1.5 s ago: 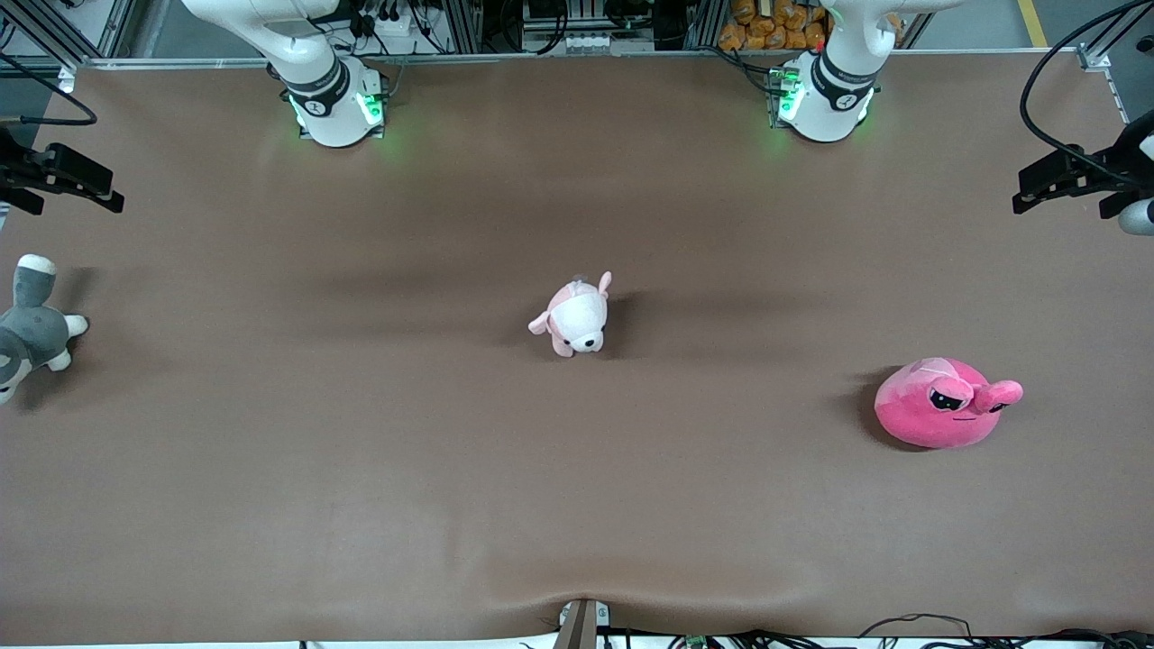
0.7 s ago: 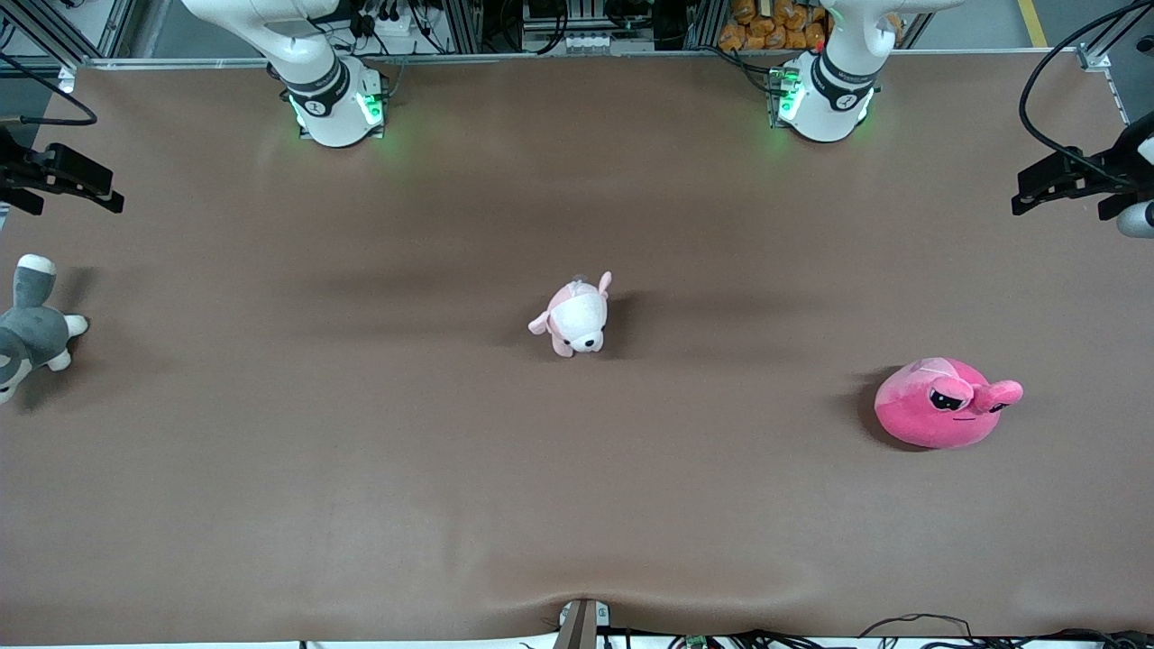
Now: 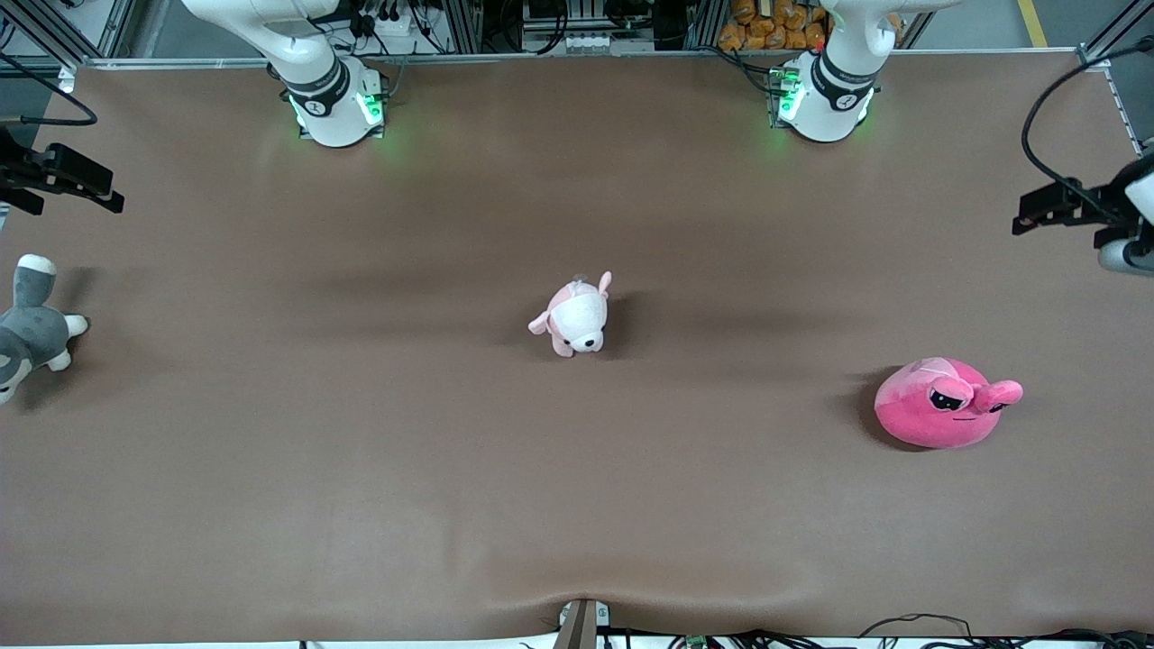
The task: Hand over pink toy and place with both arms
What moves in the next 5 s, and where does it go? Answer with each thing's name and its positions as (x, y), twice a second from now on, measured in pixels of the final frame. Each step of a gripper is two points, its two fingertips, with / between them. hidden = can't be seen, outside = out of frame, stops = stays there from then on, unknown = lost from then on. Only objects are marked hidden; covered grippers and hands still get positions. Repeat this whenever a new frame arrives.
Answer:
bright pink plush toy: (943, 402) (943, 402) (943, 402) (943, 402) (943, 402) (942, 402) (940, 403) (923, 402) (894, 399) (831, 388) (754, 368)
robot's left gripper: (1019, 232)/(1096, 244) (1027, 270)/(1097, 300) (1029, 303)/(1090, 347) (1029, 342)/(1075, 395) (1006, 366)/(1043, 422) (994, 377)/(1027, 430) (993, 388)/(1013, 421) (990, 402)/(995, 411) (961, 393)/(965, 400) (886, 382)/(890, 390) (804, 360)/(807, 368)
robot's right gripper: (45, 208)/(119, 206) (45, 208)/(119, 206) (48, 211)/(121, 208) (49, 219)/(121, 218) (53, 224)/(125, 223) (58, 227)/(130, 225) (62, 230)/(133, 228) stops

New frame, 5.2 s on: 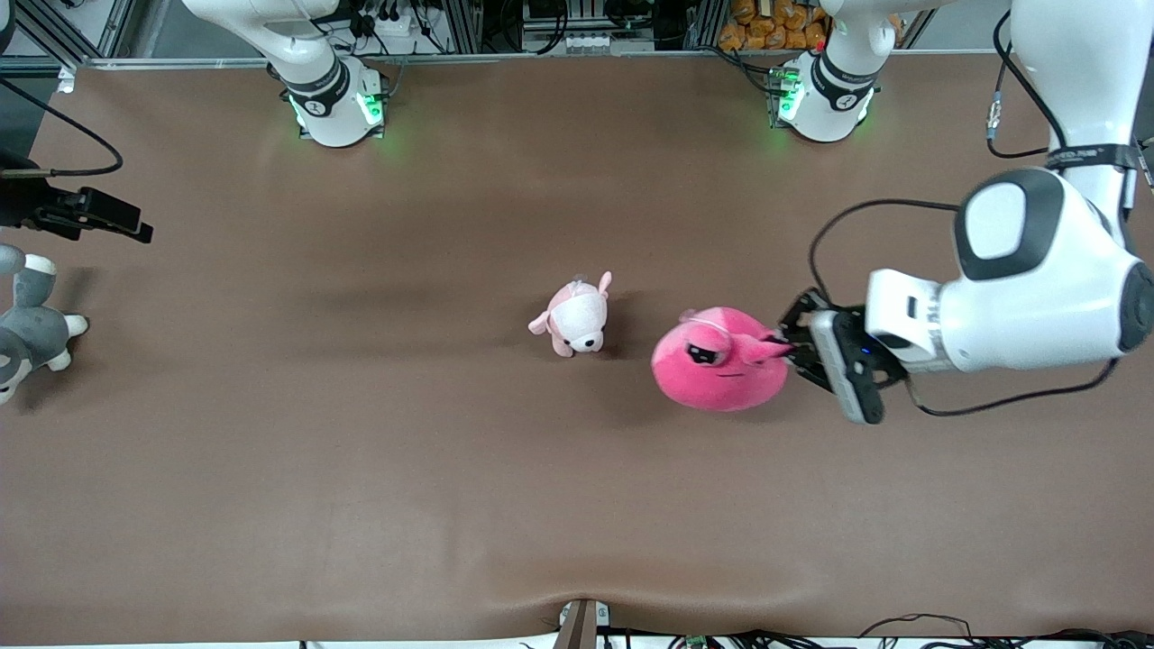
bright pink plush toy: (719, 359) (633, 344) (555, 329) (512, 319) (469, 308) (454, 305) (454, 306) (458, 305) (457, 305) (433, 314) (397, 328)
robot's left gripper: (763, 346)/(766, 353) (670, 332)/(674, 340) (572, 297)/(578, 305) (500, 271)/(507, 278) (458, 257)/(464, 263) (458, 263)/(464, 269) (458, 263)/(464, 269) (458, 263)/(464, 269) (458, 263)/(464, 269) (456, 262)/(465, 270) (440, 241)/(480, 280)
robot's right gripper: (82, 234)/(148, 236) (131, 246)/(182, 262) (192, 249)/(226, 284) (271, 249)/(296, 300) (314, 255)/(333, 312) (370, 249)/(392, 308) (388, 251)/(411, 308) (404, 261)/(419, 298) (409, 275)/(415, 291) (400, 283)/(404, 294) (364, 297)/(367, 309)

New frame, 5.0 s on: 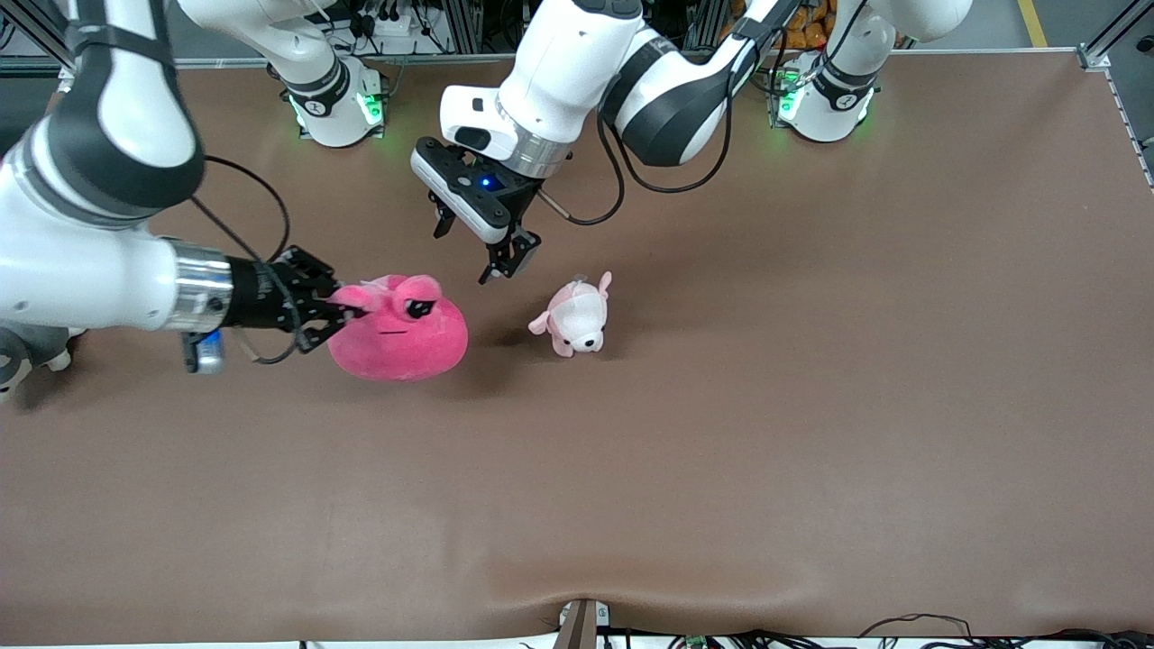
bright pink plush toy: (397, 328) (307, 309) (270, 291) (266, 301) (258, 313) (253, 324) stops
robot's left gripper: (440, 241)/(480, 280) (474, 215)/(526, 262) (583, 230)/(646, 273) (711, 267)/(782, 297) (850, 276)/(931, 291) (978, 256)/(1064, 260) (1014, 210)/(1096, 213) (1036, 208)/(1119, 212) (1041, 209)/(1129, 214) (1039, 215)/(1125, 220) (1044, 220)/(1129, 223)
robot's right gripper: (364, 298)/(367, 309) (244, 286)/(247, 297) (211, 271)/(216, 280) (213, 284)/(219, 292) (206, 297)/(210, 305) (208, 310)/(212, 318) (199, 303)/(213, 330) (185, 302)/(206, 341) (160, 298)/(182, 337) (131, 291)/(163, 318) (125, 271)/(179, 285)

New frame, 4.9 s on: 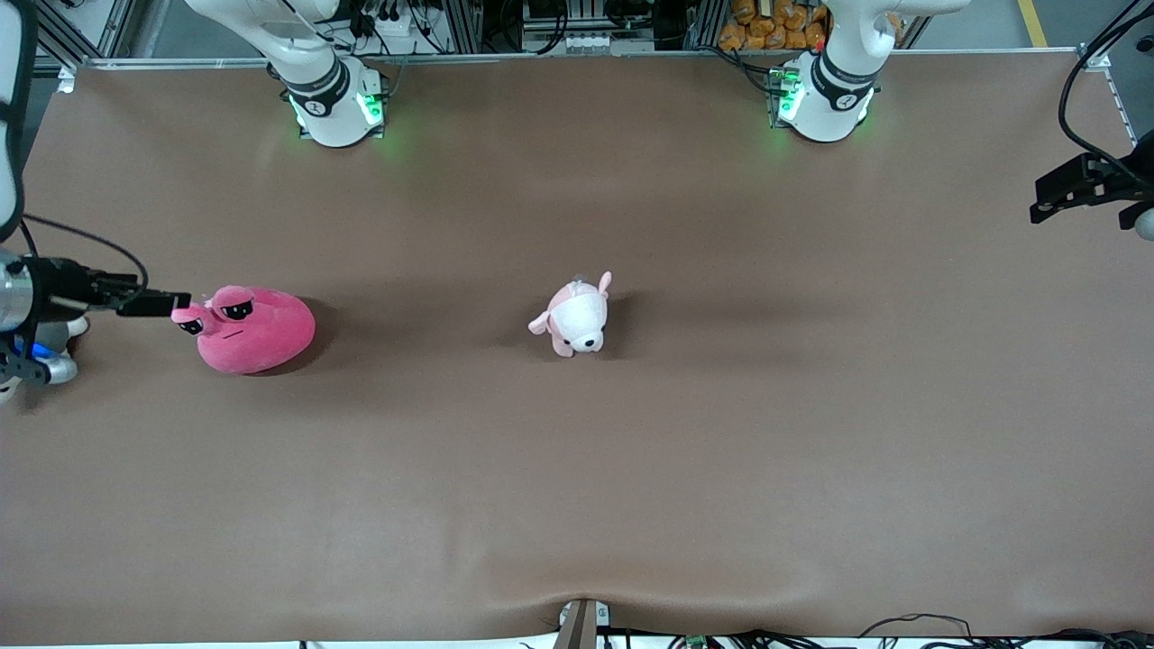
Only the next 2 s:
robot's right gripper: (137, 282)/(186, 300) (68, 239)/(134, 245) (65, 207)/(136, 208) (55, 199)/(122, 207) (49, 207)/(120, 210)

